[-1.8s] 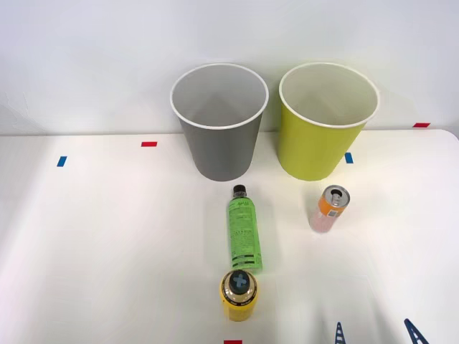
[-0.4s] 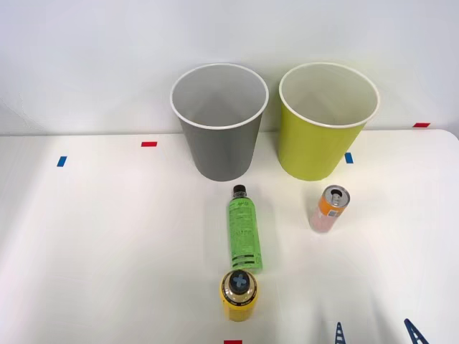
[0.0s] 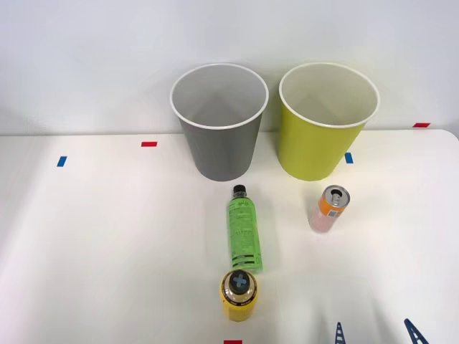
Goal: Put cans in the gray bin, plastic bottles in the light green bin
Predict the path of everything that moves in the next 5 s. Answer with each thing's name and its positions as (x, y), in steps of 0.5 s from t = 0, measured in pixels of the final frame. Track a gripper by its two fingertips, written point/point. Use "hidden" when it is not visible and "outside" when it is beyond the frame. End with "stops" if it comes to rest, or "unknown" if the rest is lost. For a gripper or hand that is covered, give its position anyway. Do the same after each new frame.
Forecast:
orange and pink can: (329, 209) (329, 209) (329, 209) (329, 209) (329, 209) (329, 209) (329, 209) (329, 209) (329, 209) (326, 206) (328, 199)
robot's right gripper: (342, 326)/(405, 324) (342, 326)/(405, 324) (339, 325)/(400, 322) (334, 310)/(389, 308) (317, 276)/(367, 275) (304, 242)/(351, 240) (300, 208)/(345, 207) (300, 192)/(344, 192) (314, 190)/(339, 189) (326, 190)/(327, 190) (326, 182)/(326, 182)

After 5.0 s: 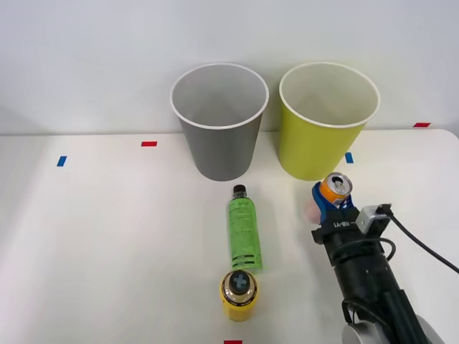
orange and pink can: (328, 199) (304, 157) (279, 116) (255, 76) (235, 62) (218, 65) (217, 132) (214, 141) stops
robot's right gripper: (326, 182)/(326, 182) (315, 151)/(316, 151) (285, 95)/(286, 95) (250, 52)/(252, 52) (220, 27)/(221, 27) (211, 29)/(212, 29) (188, 32)/(230, 27) (201, 40)/(250, 30) (248, 83)/(296, 68) (288, 127)/(335, 114) (315, 167)/(360, 159)

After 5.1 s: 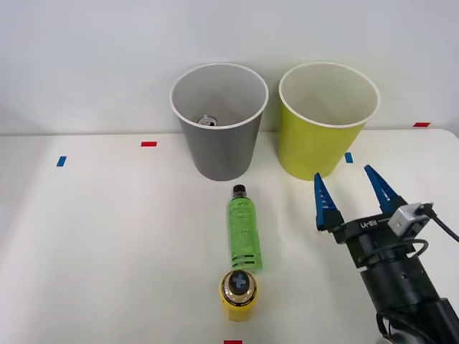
robot's right gripper: (320, 177)/(366, 170) (328, 197)/(375, 192) (320, 206)/(367, 201) (321, 239)/(372, 231) (329, 270)/(385, 261) (324, 310)/(379, 298) (325, 316)/(381, 304) stops

